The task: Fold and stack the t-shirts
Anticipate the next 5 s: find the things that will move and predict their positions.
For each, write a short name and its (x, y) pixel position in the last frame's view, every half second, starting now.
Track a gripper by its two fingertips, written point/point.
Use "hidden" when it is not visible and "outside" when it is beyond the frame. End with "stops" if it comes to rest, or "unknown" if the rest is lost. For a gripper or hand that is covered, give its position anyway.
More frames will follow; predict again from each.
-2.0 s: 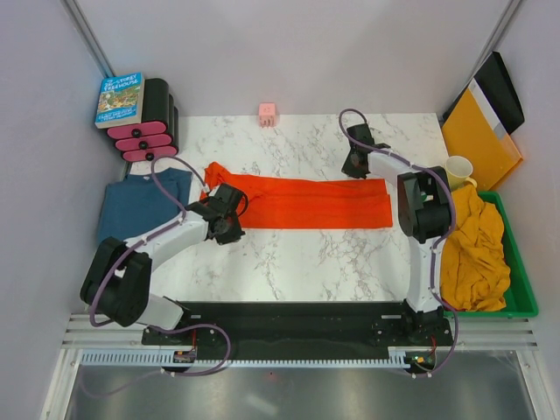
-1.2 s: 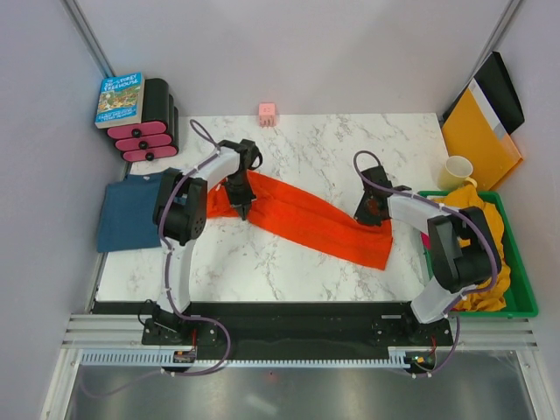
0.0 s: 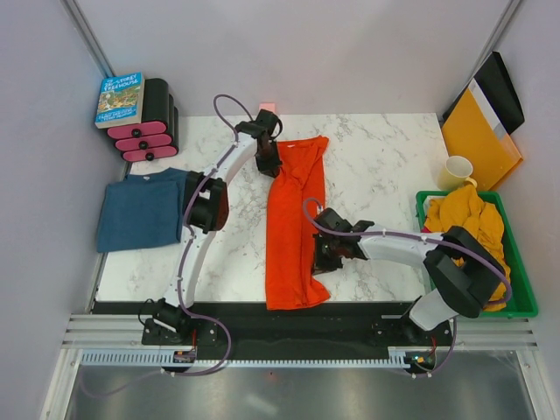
orange t-shirt: (295, 224) (296, 224) (296, 223) (295, 217) (291, 208) (291, 208) (291, 208) (291, 208) (291, 208) (291, 208) (294, 211)
robot's left gripper: (277, 177)/(278, 177) (265, 171)/(267, 171) (282, 214)/(282, 214) (290, 206)/(290, 206) (274, 201)/(276, 201) (273, 218)/(274, 218) (272, 247)/(273, 247) stops
robot's right gripper: (313, 272)/(313, 272) (320, 167)/(326, 168) (317, 196)/(317, 196) (311, 193)/(311, 193) (311, 184)/(321, 185) (300, 152)/(307, 152) (293, 158)/(303, 158) (293, 164)/(300, 164) (299, 163)/(299, 163) (308, 157)/(308, 157) (316, 172)/(323, 174)

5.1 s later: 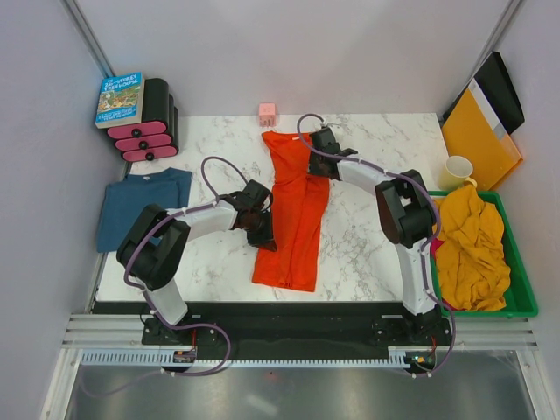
robot's left gripper: (275, 249)/(276, 249) (277, 250)/(277, 250) (277, 250)/(277, 250) (279, 248)/(280, 248) (279, 248)/(280, 248) (292, 197)/(292, 197) (288, 213)/(288, 213) (282, 231)/(283, 231) (277, 219)/(279, 218) (261, 286)/(271, 287) (262, 285)/(276, 286)
robot's right gripper: (313, 170)/(324, 171) (302, 151)/(307, 152) (306, 164)/(309, 165) (328, 165)/(331, 166) (341, 179)/(345, 180) (310, 147)/(313, 148) (305, 169)/(309, 169) (296, 162)/(300, 163) (308, 154)/(321, 157) (312, 233)/(339, 231) (323, 248)/(351, 247)

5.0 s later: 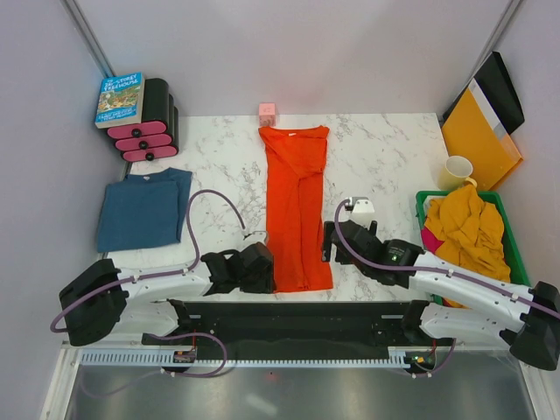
orange t-shirt: (297, 210) (296, 210) (294, 211) (294, 211) (294, 213) (297, 221) (298, 219) (299, 207) (300, 199) (300, 197) (300, 194)
robot's left gripper: (261, 285)/(275, 286) (271, 287)/(271, 287) (268, 289)/(268, 289) (268, 289)/(268, 289) (268, 289)/(268, 289) (264, 292)/(264, 292) (262, 280)/(262, 280) (267, 255)/(267, 255) (270, 218)/(270, 218) (276, 207)/(276, 207) (276, 206)/(276, 206)
robot's right gripper: (323, 247)/(351, 246) (330, 262)/(356, 262) (318, 286)/(339, 284) (321, 285)/(336, 285) (326, 286)/(327, 286) (327, 311)/(327, 311) (327, 294)/(327, 294) (334, 246)/(334, 246) (331, 219)/(331, 219) (333, 214)/(333, 214) (331, 207)/(331, 207)

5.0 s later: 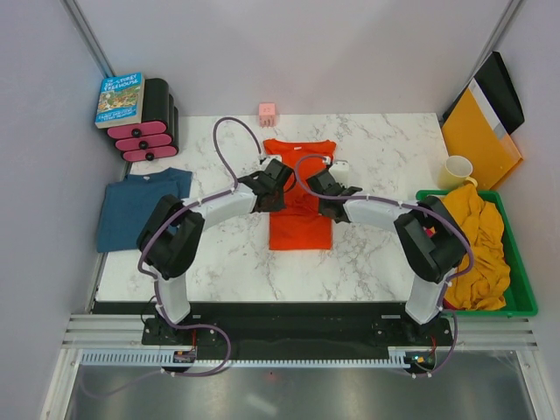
robot's left gripper: (276, 206)/(276, 206) (268, 195)/(282, 194) (285, 222)/(285, 222) (285, 231)/(285, 231) (284, 233)/(284, 233) (292, 214)/(292, 214) (292, 216)/(292, 216) (291, 192)/(291, 192) (278, 178)/(285, 177) (261, 227)/(270, 227) (265, 227)/(282, 227)
robot's right gripper: (331, 207)/(331, 207) (320, 191)/(330, 192) (315, 212)/(315, 212) (308, 201)/(308, 201) (315, 179)/(315, 179) (303, 200)/(303, 200) (314, 225)/(314, 225) (315, 229)/(315, 229) (312, 220)/(320, 220) (334, 239)/(347, 239) (331, 236)/(345, 237)

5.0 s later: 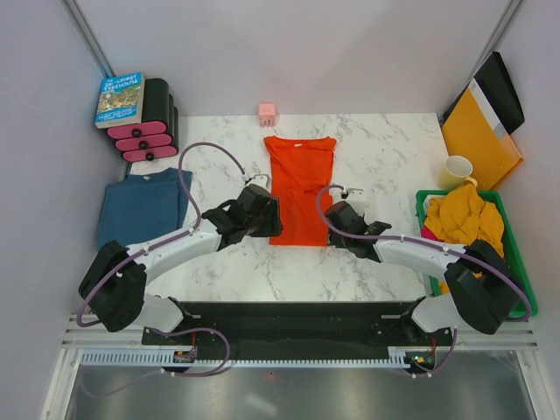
orange t-shirt: (301, 192) (301, 192) (301, 192) (301, 192) (301, 192) (301, 192) (300, 194) (291, 213) (285, 225) (282, 227) (281, 217)
robot's left gripper: (265, 227)/(282, 227) (271, 235)/(288, 235) (268, 243)/(285, 243) (267, 245)/(283, 245) (266, 243)/(282, 242) (275, 240)/(279, 240) (275, 244)/(275, 244) (277, 271)/(277, 271) (266, 288)/(266, 288) (261, 278)/(261, 278) (260, 250)/(260, 250)
robot's right gripper: (331, 236)/(345, 237) (321, 241)/(334, 242) (320, 240)/(332, 240) (320, 240)/(332, 241) (320, 240)/(332, 241) (321, 240)/(332, 241) (323, 242)/(323, 242) (324, 261)/(324, 261) (317, 281)/(317, 281) (318, 276)/(318, 276) (316, 248)/(316, 248)

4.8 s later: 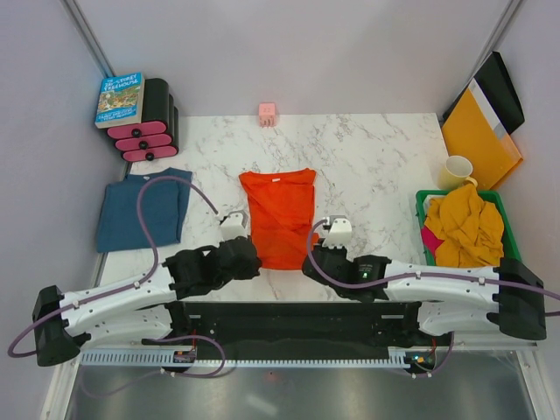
orange t-shirt: (281, 220) (281, 212) (281, 204) (280, 198) (280, 194) (280, 192) (279, 201) (280, 209) stops
robot's left gripper: (260, 261)/(260, 261) (258, 227)/(258, 227) (257, 199)/(257, 199) (252, 185)/(252, 185) (242, 182)/(262, 177) (263, 193)/(272, 191) (265, 227)/(273, 226) (259, 201)/(274, 199) (265, 199)/(271, 198) (255, 190)/(275, 186) (204, 186)/(219, 180)
robot's right gripper: (316, 260)/(316, 260) (315, 213)/(315, 213) (309, 184)/(309, 184) (300, 167)/(300, 167) (298, 164)/(316, 166) (308, 185)/(308, 185) (306, 219)/(306, 219) (294, 189)/(298, 189) (296, 192)/(296, 192) (294, 184)/(308, 184) (318, 166)/(350, 166)

